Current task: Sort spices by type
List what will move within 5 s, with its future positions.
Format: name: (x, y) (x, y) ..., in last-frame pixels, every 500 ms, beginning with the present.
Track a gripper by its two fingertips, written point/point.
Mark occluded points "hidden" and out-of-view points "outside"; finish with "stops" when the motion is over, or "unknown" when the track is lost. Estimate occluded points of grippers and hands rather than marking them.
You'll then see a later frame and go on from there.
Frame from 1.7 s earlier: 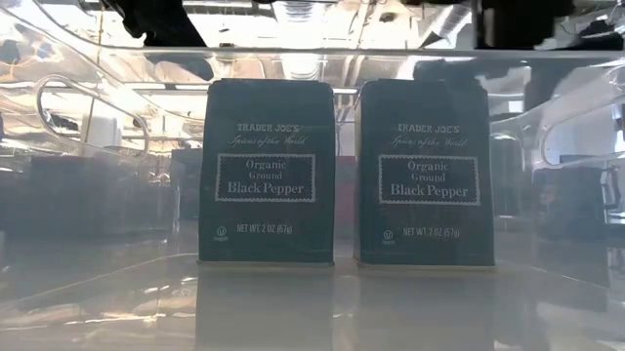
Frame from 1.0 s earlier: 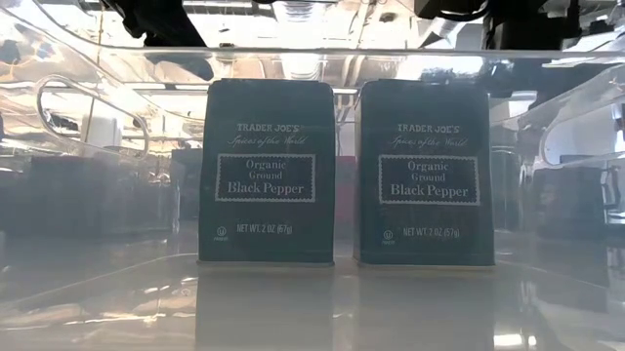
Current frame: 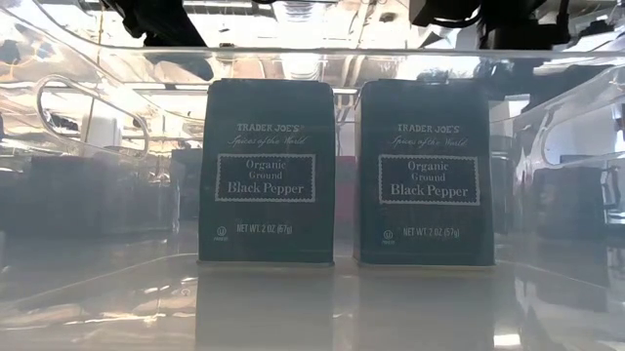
glass spice jar: (493, 189) (493, 189) (494, 190) (495, 190) (496, 191) (496, 191) (496, 191) (496, 191) (496, 191) (490, 180) (484, 170)
robot's right gripper: (476, 152)/(435, 152) (477, 152)/(436, 152) (480, 153)/(432, 153) (477, 124)/(422, 128) (450, 116)/(444, 126) (438, 114)/(438, 127) (459, 142)/(457, 153) (456, 157)/(455, 167) (458, 160)/(457, 167) (432, 115)/(440, 127) (449, 120)/(447, 126)

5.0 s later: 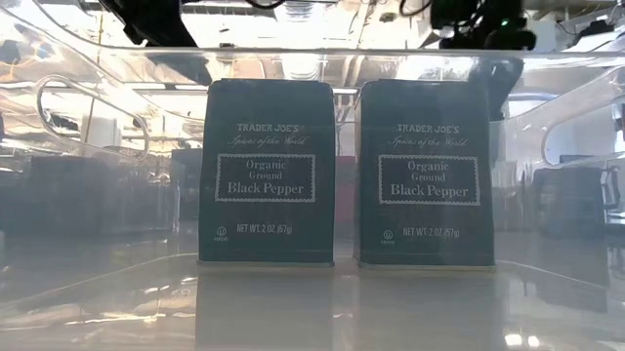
robot's right gripper: (449, 120)/(447, 126) (457, 146)/(448, 148) (457, 164)/(450, 165) (455, 173)/(447, 173) (456, 182)/(449, 182) (452, 183)/(445, 182) (448, 183)/(442, 181) (450, 177)/(444, 175) stops

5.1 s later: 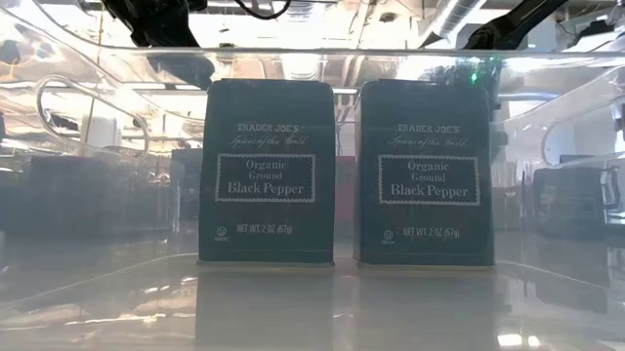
robot's right gripper: (447, 178)/(441, 175) (447, 178)/(441, 175) (447, 178)/(441, 175) (446, 173)/(440, 170) (444, 142)/(456, 140) (454, 96)/(476, 99) (452, 60)/(479, 72) (477, 57)/(510, 70) (469, 66)/(501, 78) (478, 64)/(513, 75) (470, 66)/(502, 78)

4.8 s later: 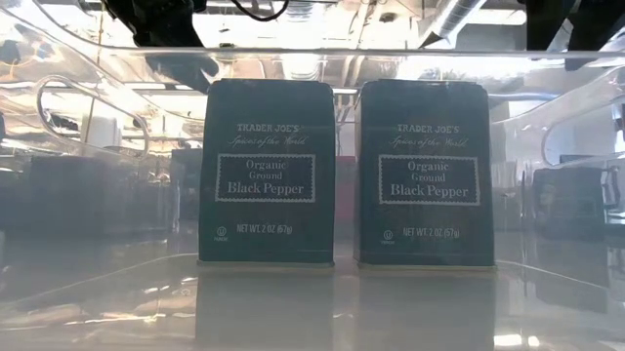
robot's left gripper: (207, 82)/(211, 63) (208, 81)/(212, 62) (218, 64)/(218, 43) (285, 34)/(275, 10) (327, 84)/(281, 90) (354, 110)/(302, 126) (351, 136)/(303, 149) (328, 119)/(310, 123) (293, 28)/(290, 28) (309, 23)/(308, 20) (325, 20)/(325, 16)
robot's right gripper: (475, 65)/(507, 77) (469, 66)/(501, 78) (477, 54)/(506, 69) (487, 43)/(513, 62) (506, 27)/(528, 52) (507, 24)/(532, 50) (508, 26)/(532, 51) (504, 27)/(527, 51) stops

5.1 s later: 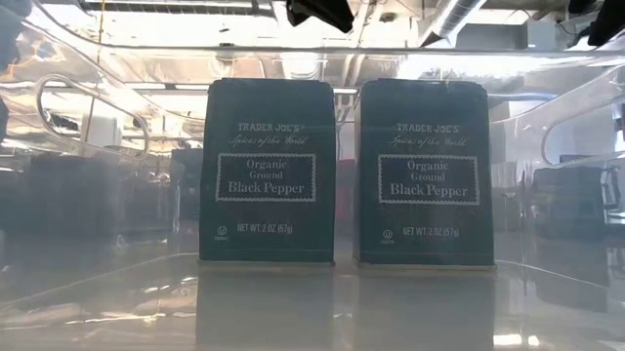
red spice tin: (332, 190) (332, 190) (332, 190) (332, 190) (332, 190) (332, 190) (332, 190) hidden (234, 53) (143, 70) (123, 137)
robot's left gripper: (325, 20)/(325, 17) (332, 15)/(333, 8) (312, 39)/(318, 15) (309, 48)/(329, 25) (322, 94)/(349, 68) (318, 151)/(348, 132) (323, 170)/(347, 159) (310, 146)/(323, 136) (200, 35)/(199, 21) (145, 71)/(134, 56) (135, 119)/(115, 108)
robot's right gripper: (504, 23)/(523, 49) (504, 21)/(521, 48) (504, 20)/(521, 48) (503, 20)/(521, 48) (503, 16)/(519, 46) (503, 16)/(519, 46) (503, 14)/(518, 45) (503, 14)/(518, 45) (501, 13)/(517, 44) (499, 7)/(516, 41) (494, 6)/(520, 40)

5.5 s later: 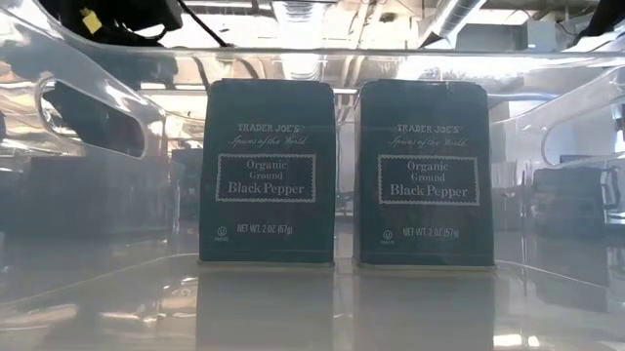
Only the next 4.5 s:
red spice tin: (126, 173) (128, 184) (129, 193) stops
robot's left gripper: (136, 147)/(115, 138) (135, 158)/(114, 151) (139, 162)/(119, 155) (142, 164)/(116, 154) (142, 165)/(120, 157) (141, 165)/(120, 157) (142, 165)/(119, 157) (156, 147)/(136, 136) (135, 119)/(113, 101) (109, 112)/(69, 83)
robot's right gripper: (494, 6)/(520, 40) (480, 13)/(509, 45) (478, 9)/(507, 42) stops

